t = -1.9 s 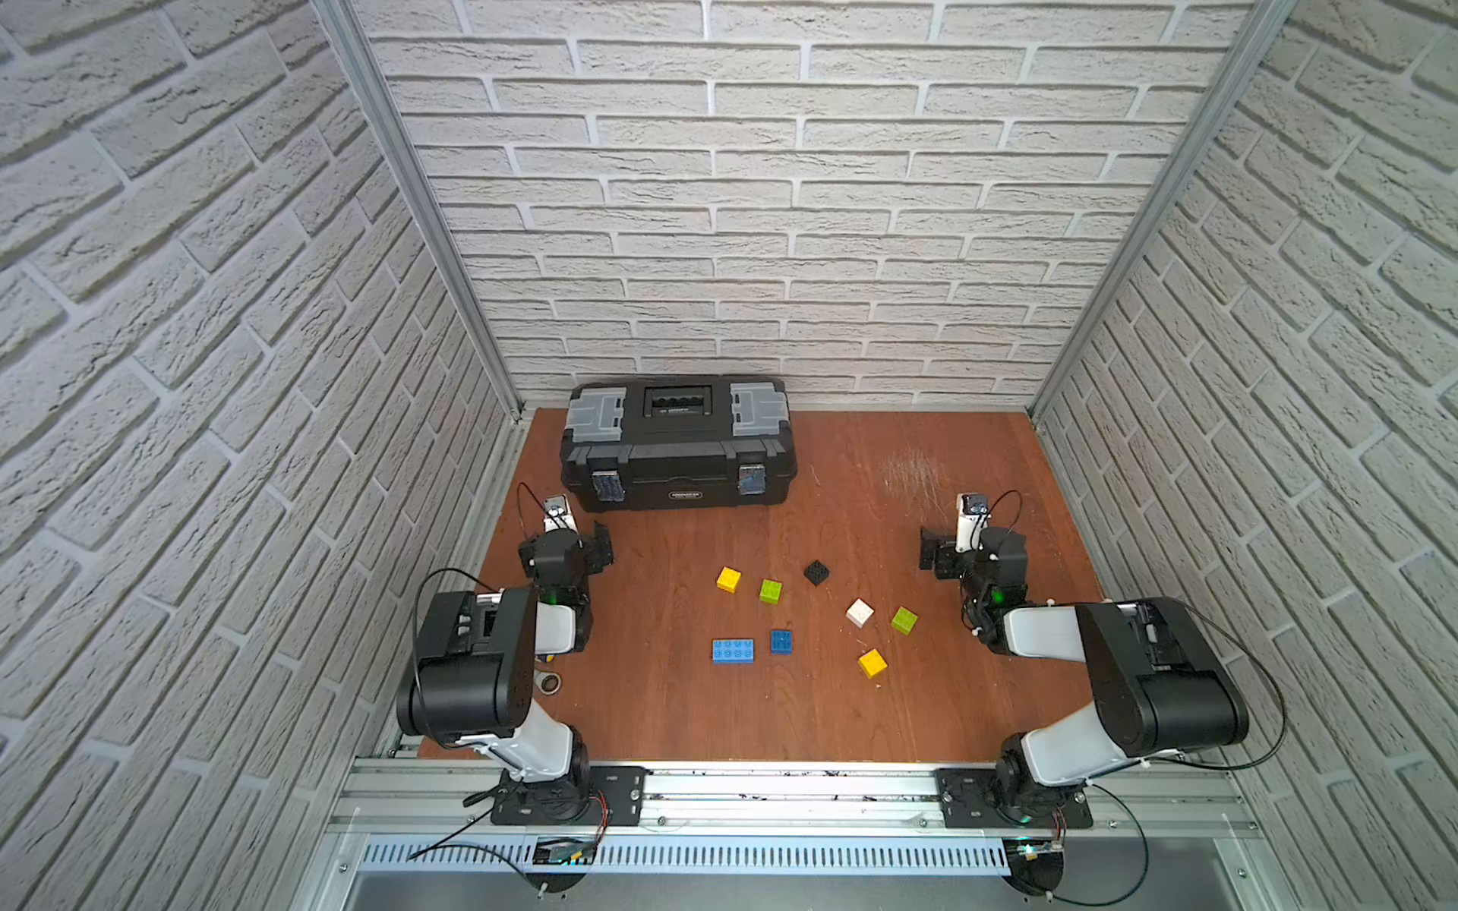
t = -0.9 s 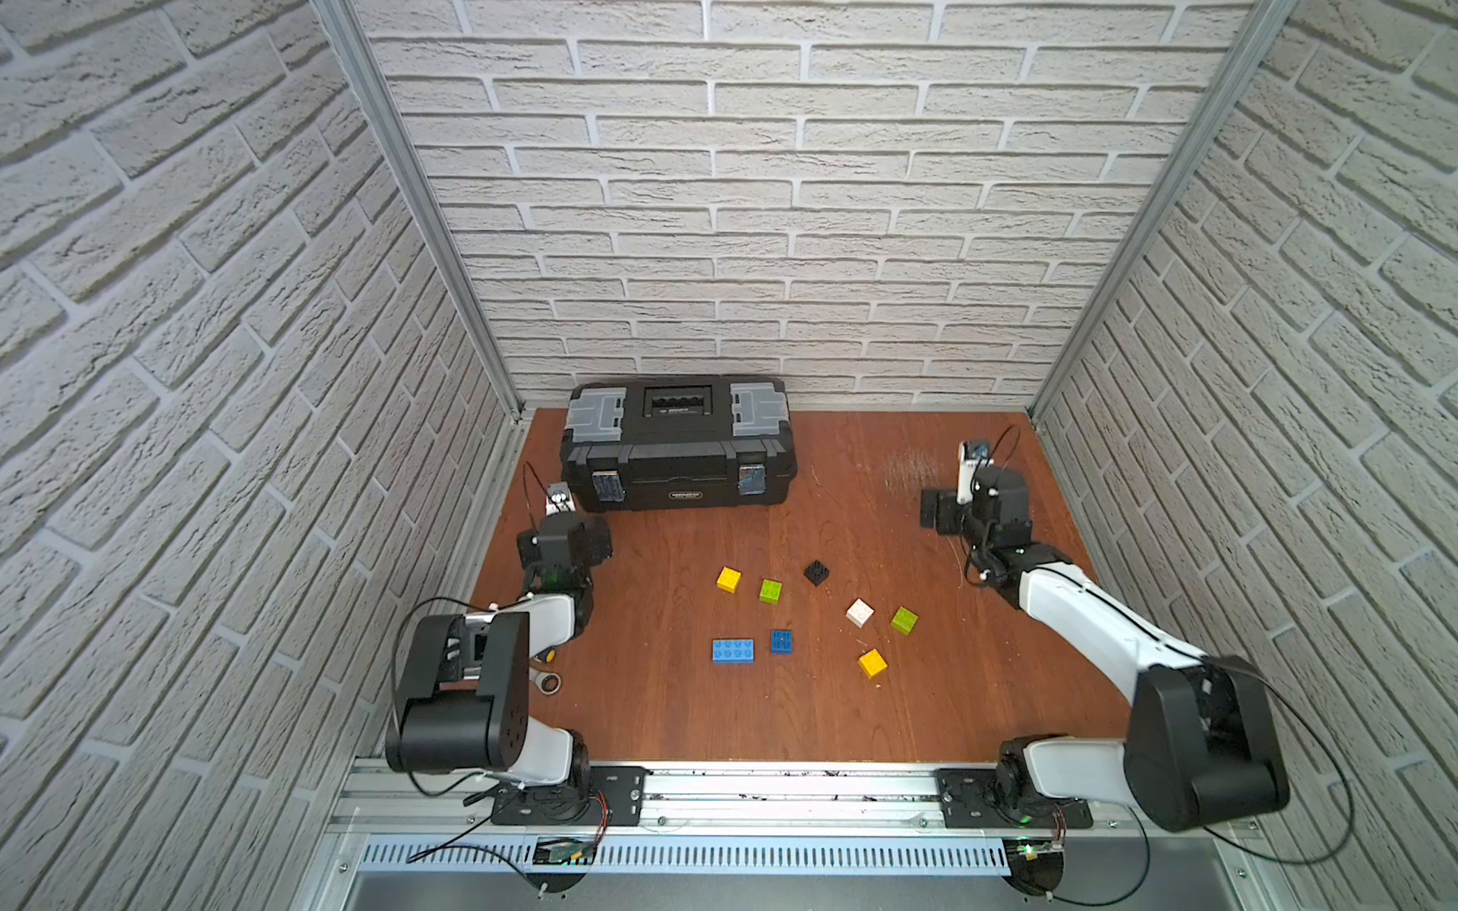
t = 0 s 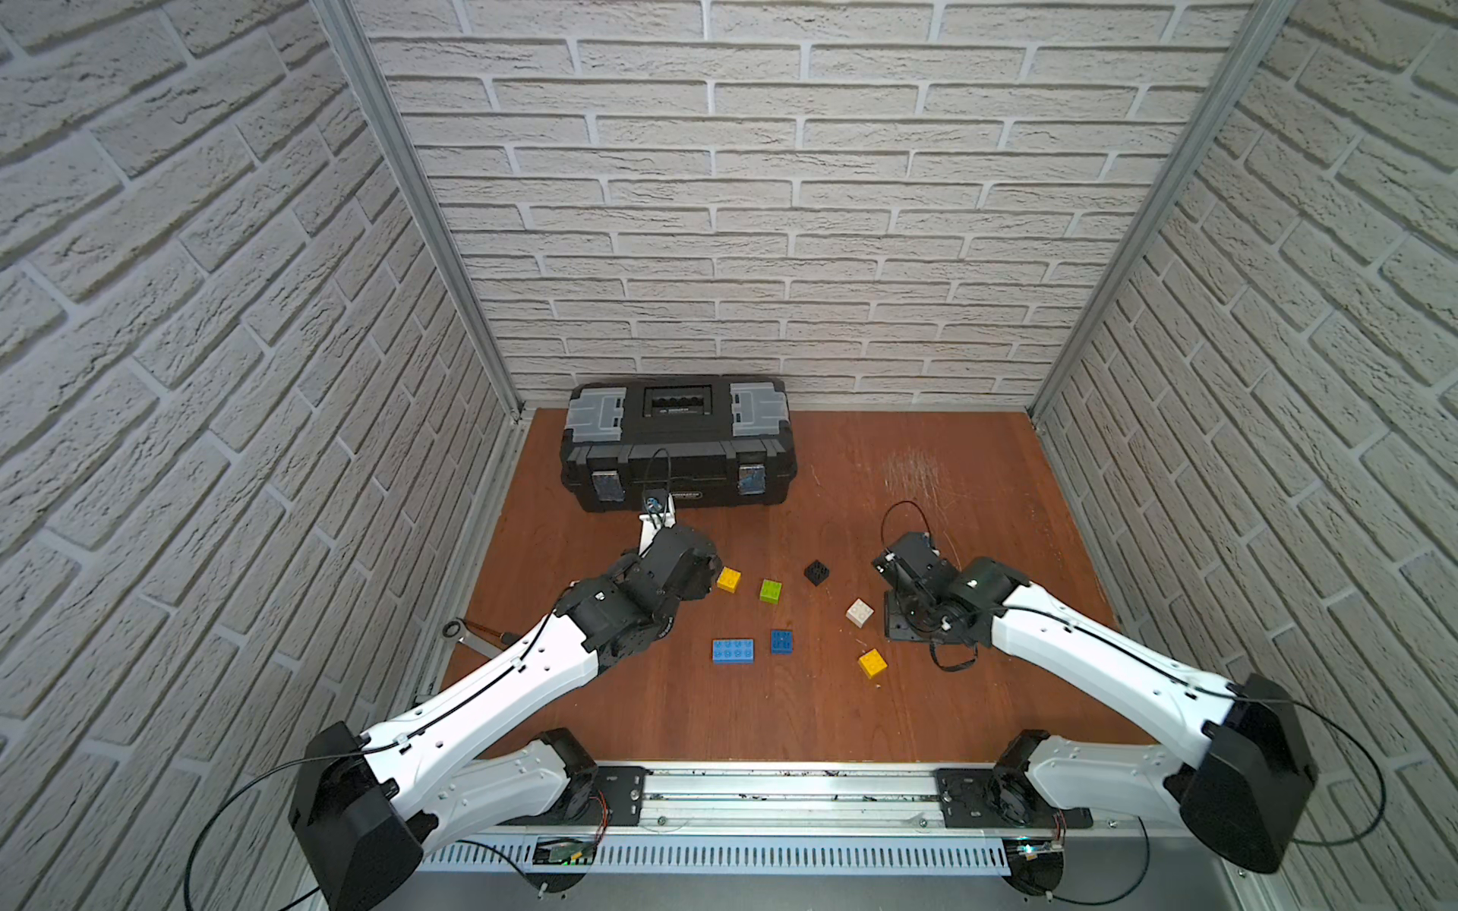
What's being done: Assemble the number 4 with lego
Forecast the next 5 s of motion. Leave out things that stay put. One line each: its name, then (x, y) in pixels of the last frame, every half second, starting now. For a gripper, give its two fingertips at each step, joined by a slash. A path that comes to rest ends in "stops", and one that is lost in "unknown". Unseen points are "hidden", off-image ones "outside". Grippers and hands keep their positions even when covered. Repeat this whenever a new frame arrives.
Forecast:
lime green square brick: hidden (904, 619) (904, 619) (904, 619) (904, 624) (890, 608) (876, 611) (868, 609) (852, 615) stops
left gripper: (693, 569)/(713, 583) (661, 585)/(679, 599) (663, 592)/(681, 604) (661, 592)/(679, 604) (659, 592)/(677, 604) (655, 592)/(673, 604) (654, 594)/(672, 605) (655, 594)/(673, 606) (658, 594)/(676, 605) (657, 591)/(675, 602) (638, 576)/(658, 586)
right gripper: (889, 633)/(916, 615) (843, 617)/(877, 610) (889, 615)/(920, 622) (889, 615)/(918, 624) (893, 619)/(918, 626) (879, 608)/(904, 607) (865, 613)/(890, 607) (857, 612)/(882, 605) (840, 617)/(865, 613) stops

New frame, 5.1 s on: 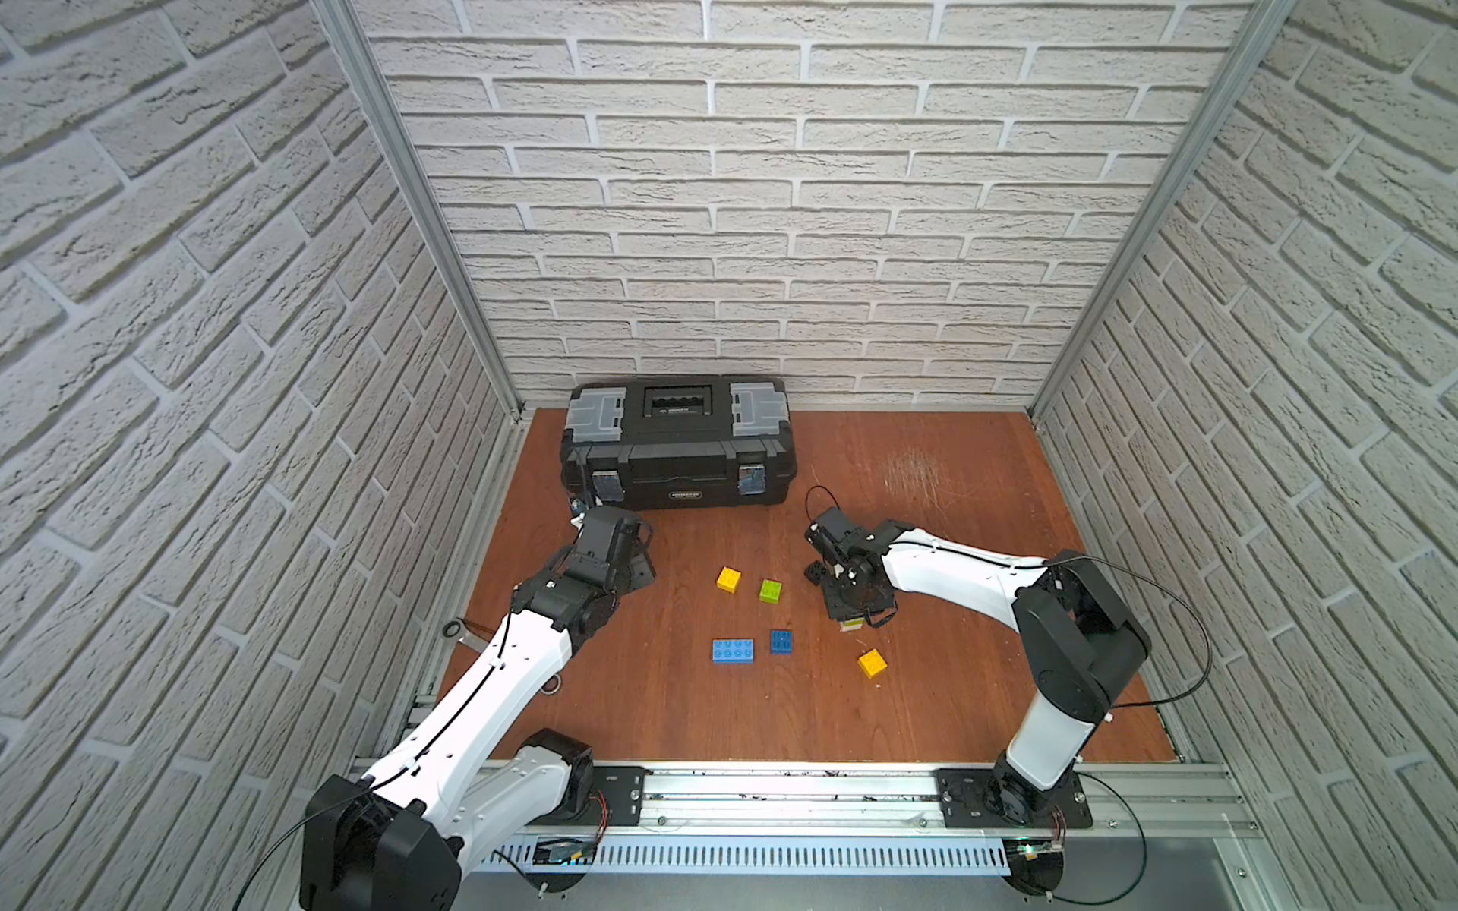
lime green square brick: (850, 615) (853, 614) (873, 601) stops
white square brick: (850, 619) (853, 619) (873, 606) stops
left gripper: (631, 572)/(652, 581) (634, 580)/(654, 589) (636, 594)/(654, 606) stops
right gripper: (838, 615)/(863, 613) (842, 614)/(867, 612) (861, 598)/(886, 598) (848, 589)/(884, 586) (754, 603)/(790, 599) (757, 593)/(784, 591) (771, 574)/(796, 572) (795, 576)/(820, 573) (813, 580)/(838, 576) (801, 579)/(826, 574) (800, 577)/(825, 572)

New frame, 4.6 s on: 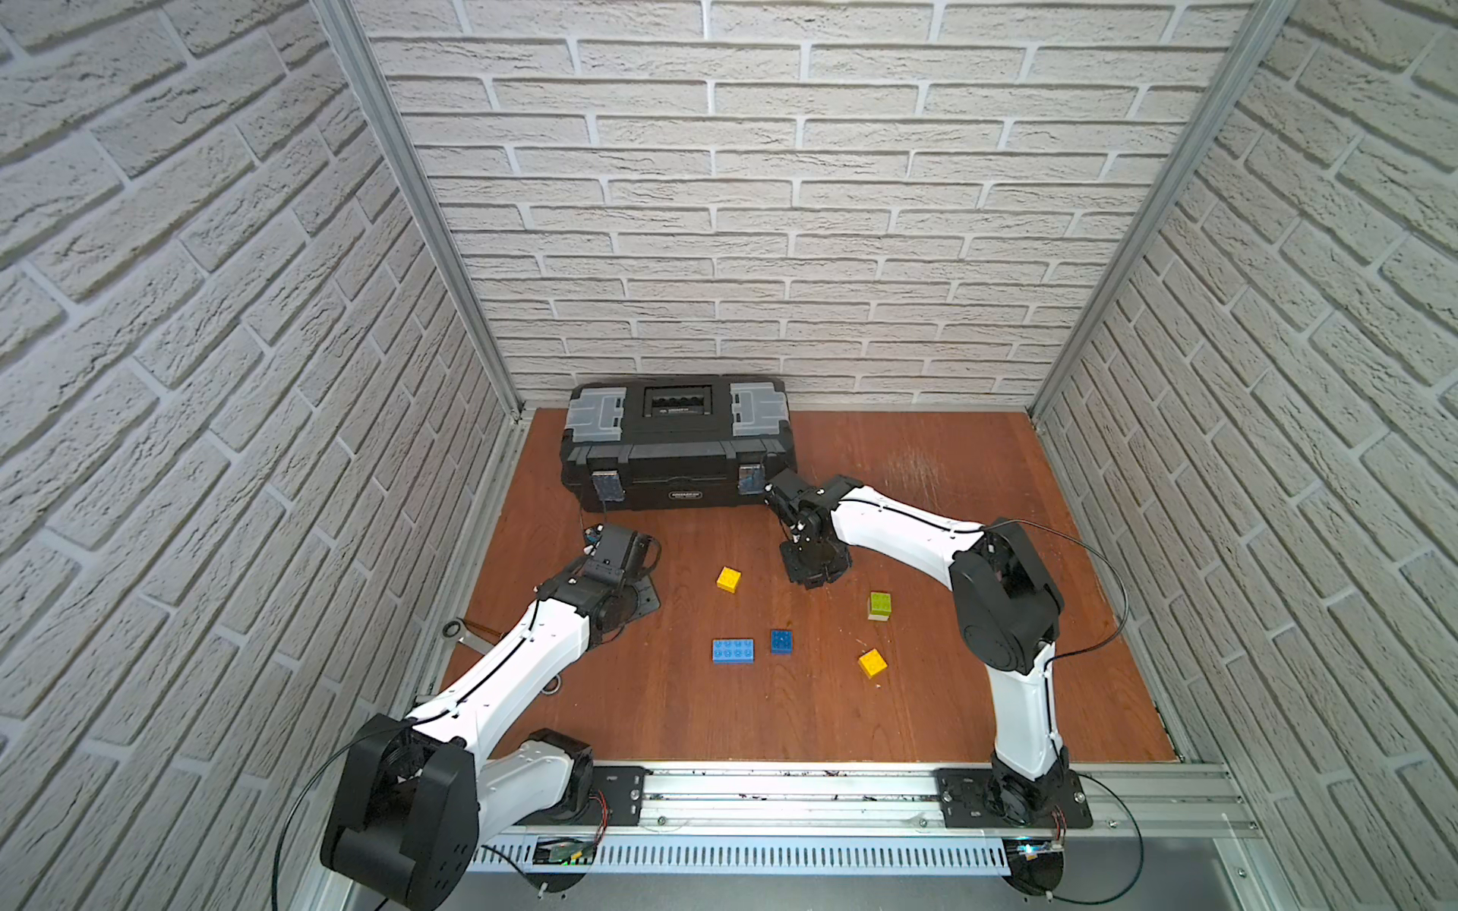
yellow square brick: (872, 663) (872, 663) (872, 663) (872, 663) (872, 663) (872, 663) (872, 663) (866, 663) (835, 632) stops
left gripper: (638, 599)/(656, 610) (639, 597)/(657, 608) (640, 595)/(658, 607) (640, 593)/(658, 605) (641, 591)/(659, 602) (643, 588)/(661, 599) (645, 588)/(663, 599) (648, 588)/(666, 599) (653, 590)/(669, 601) (679, 573)/(690, 587) (718, 572)/(723, 588)
right gripper: (800, 578)/(825, 574) (800, 577)/(825, 572) (800, 575)/(825, 570) (800, 574)/(825, 569) (804, 583)/(832, 577) (819, 610)/(853, 601) (859, 667)/(890, 657) (855, 663)/(880, 656) (822, 632)/(849, 626) (803, 615)/(836, 607) (797, 615)/(831, 606)

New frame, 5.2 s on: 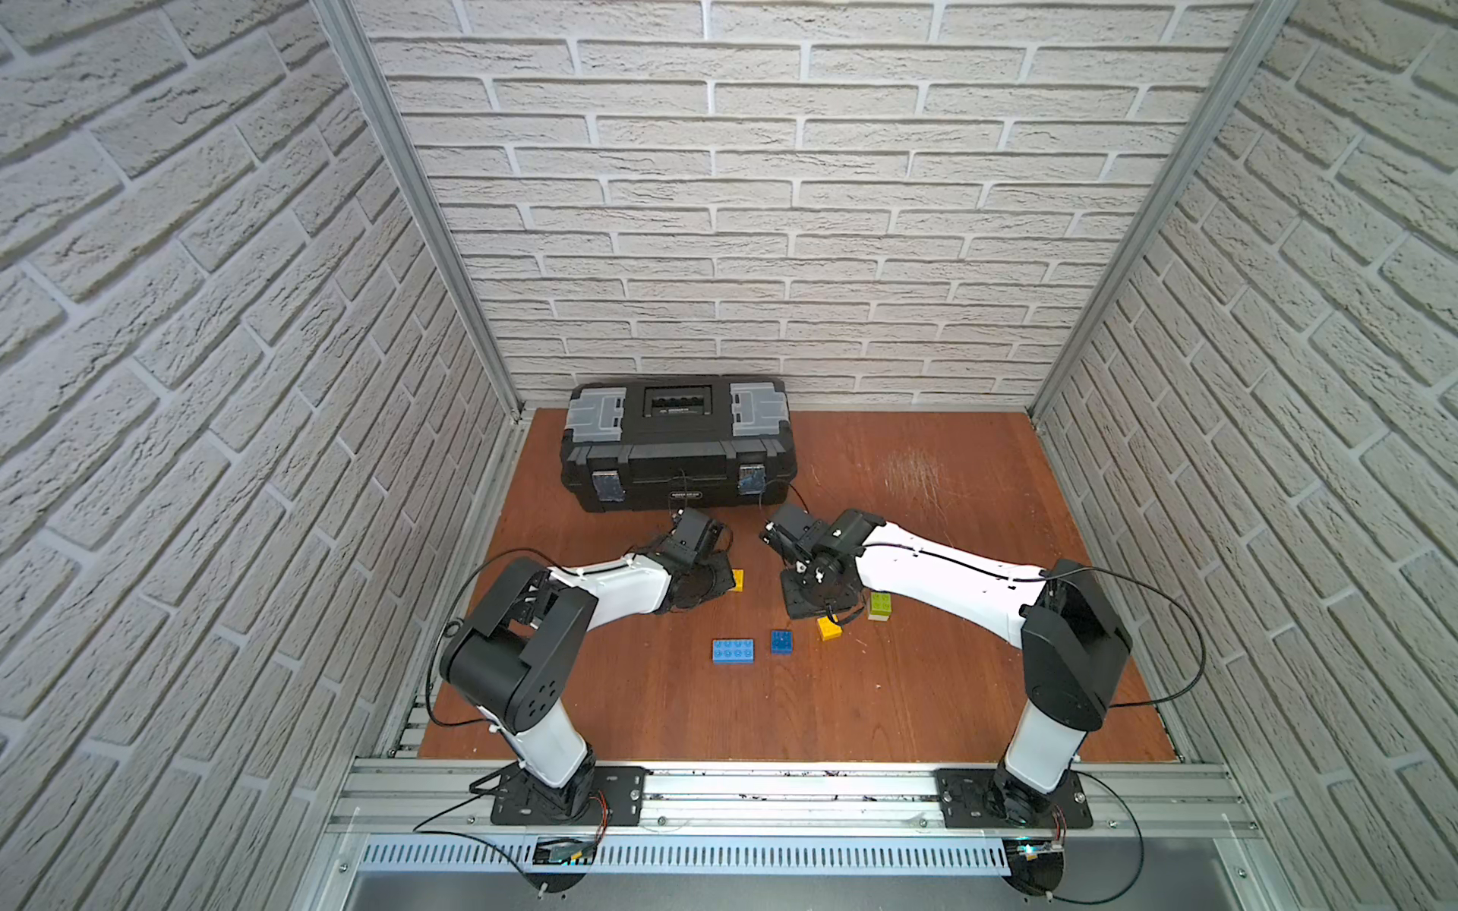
yellow square brick: (829, 626) (829, 626) (829, 626) (829, 626) (829, 626) hidden hidden hidden hidden (822, 635) (809, 649)
yellow square brick: (734, 581) hidden hidden hidden hidden hidden hidden hidden hidden hidden (809, 645)
left gripper: (724, 574)/(729, 590) (668, 592)/(679, 607) (635, 608)/(651, 622) (639, 610)/(654, 624) (646, 608)/(660, 622) (668, 613)/(680, 626) (680, 615)/(690, 629) (688, 617)/(697, 631) (686, 617)/(696, 631) (680, 640)/(687, 654) (695, 645)/(699, 660)
right gripper: (795, 615)/(829, 606) (745, 599)/(779, 592) (718, 587)/(746, 582) (734, 591)/(759, 585) (790, 610)/(815, 601) (820, 640)/(845, 631) (817, 635)/(843, 625) (816, 631)/(841, 622) (816, 631)/(841, 622) (813, 635)/(838, 626) (797, 647)/(822, 640)

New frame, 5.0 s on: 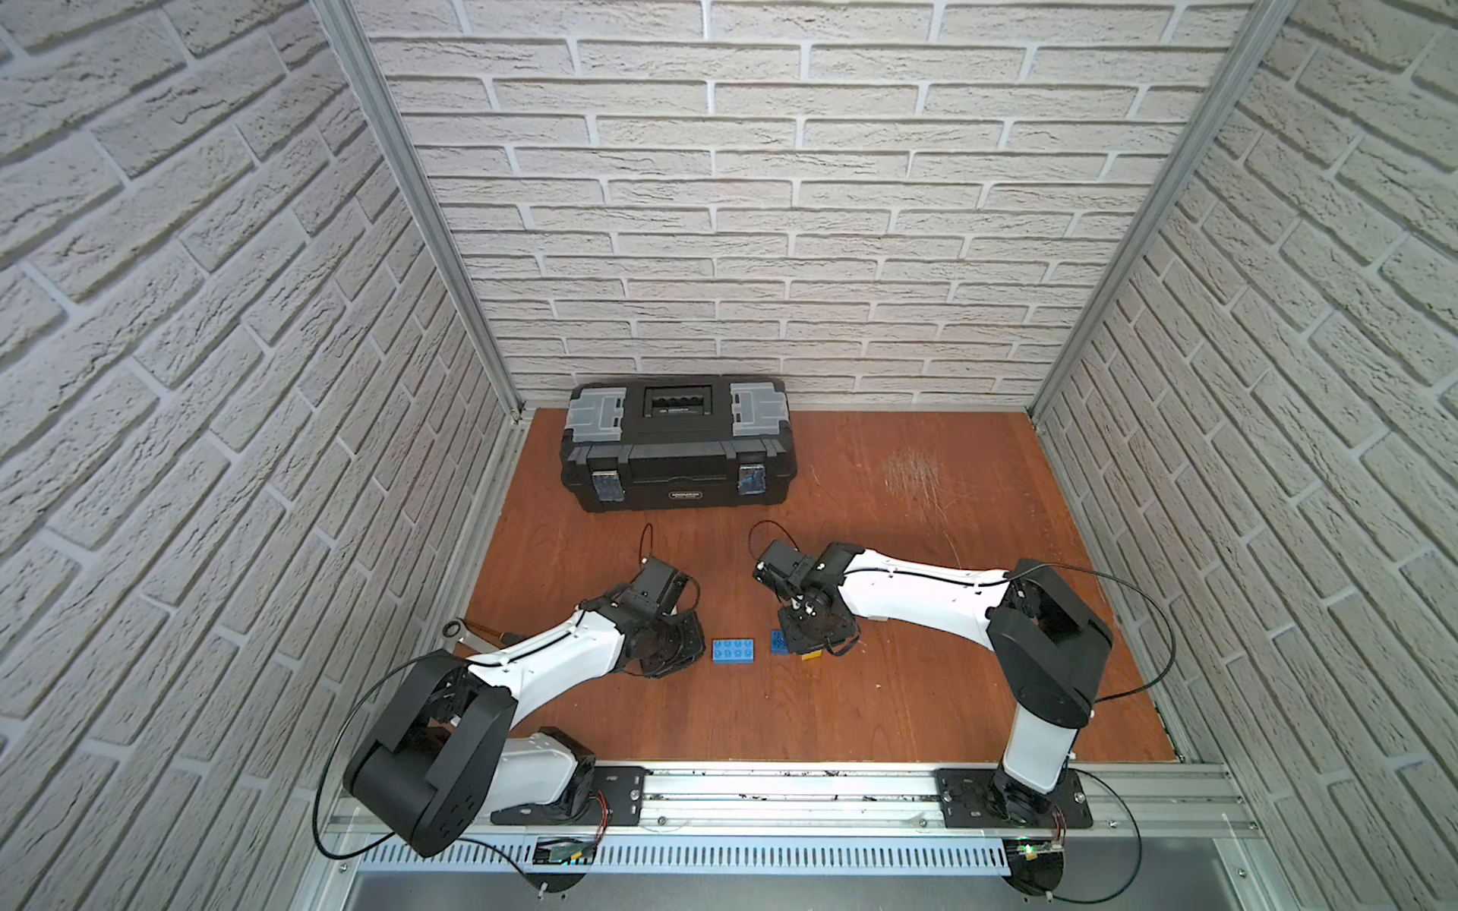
yellow square brick: (809, 649) (812, 648) (814, 645) hidden (770, 686) (770, 676) hidden hidden (797, 645) (787, 628) (781, 619)
yellow square brick: (809, 645) (812, 643) (814, 640) hidden (770, 681) (770, 672) hidden hidden (797, 640) (787, 623) (781, 615)
left gripper: (695, 645)/(699, 660) (713, 643)/(715, 658) (729, 642)/(729, 656) (717, 642)/(718, 656) (709, 644)/(712, 657) (710, 644)/(713, 658) (715, 643)/(717, 658) stops
right gripper: (797, 647)/(822, 640) (800, 646)/(825, 639) (801, 643)/(826, 636) (767, 667)/(792, 658) (755, 683)/(780, 676) (761, 670)/(786, 661) (771, 655)/(796, 646) (786, 638)/(811, 629) (784, 644)/(809, 635) (774, 625)/(799, 620) (768, 615)/(793, 613)

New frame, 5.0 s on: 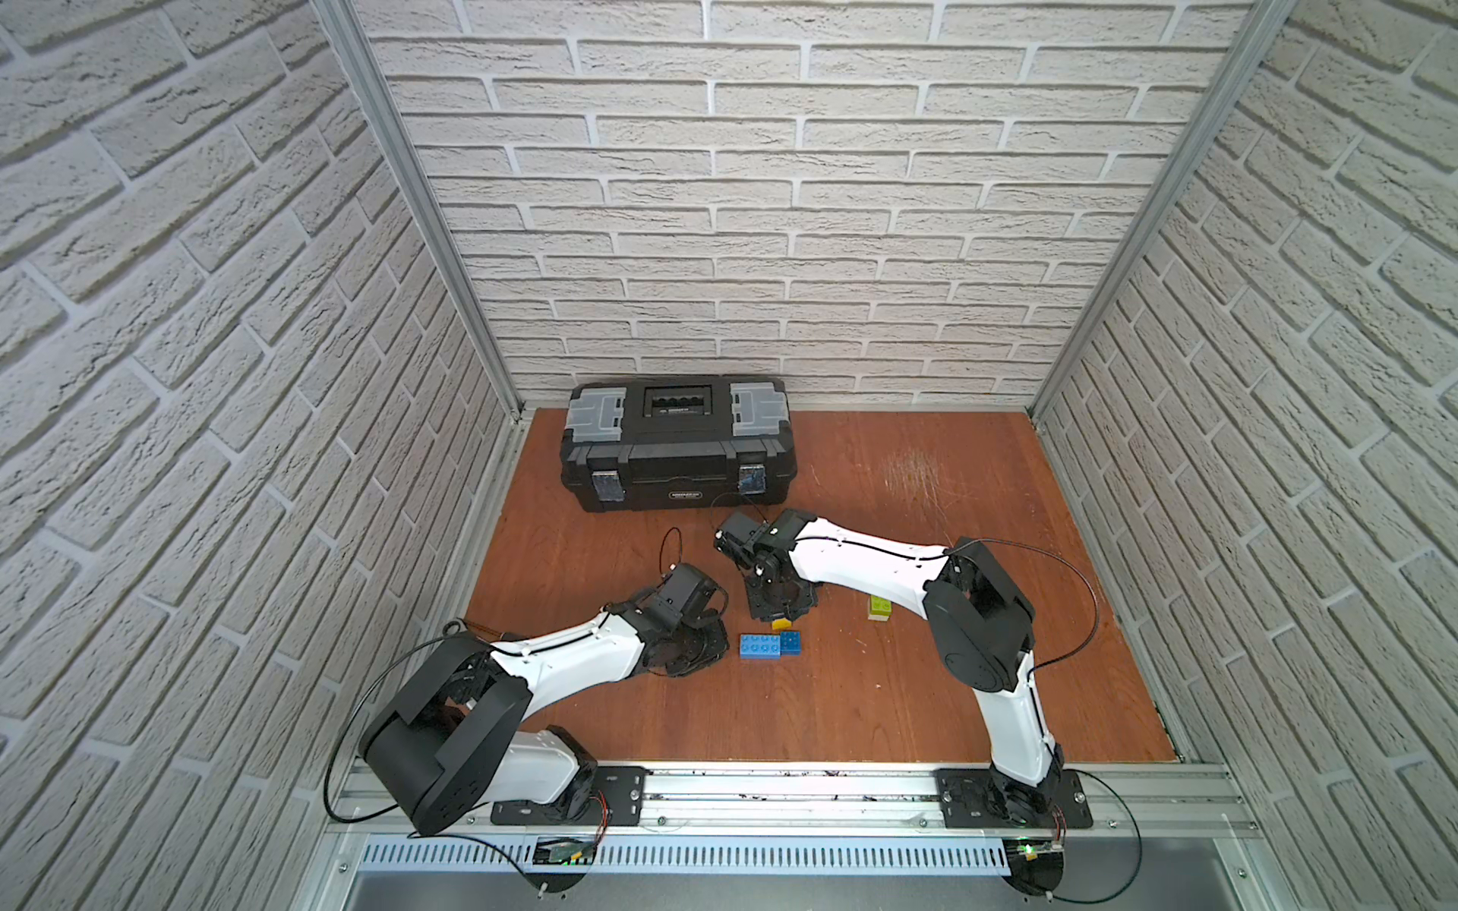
left gripper: (722, 642)/(724, 656) (722, 642)/(724, 656) (729, 642)/(731, 656) (737, 642)/(737, 656) (731, 645)/(734, 658) (706, 639)/(710, 652) (694, 635)/(698, 649) (695, 635)/(699, 649) stops
right gripper: (768, 615)/(793, 613) (765, 624)/(791, 619) (761, 599)/(786, 594) (779, 619)/(804, 613) (774, 635)/(800, 629) stops

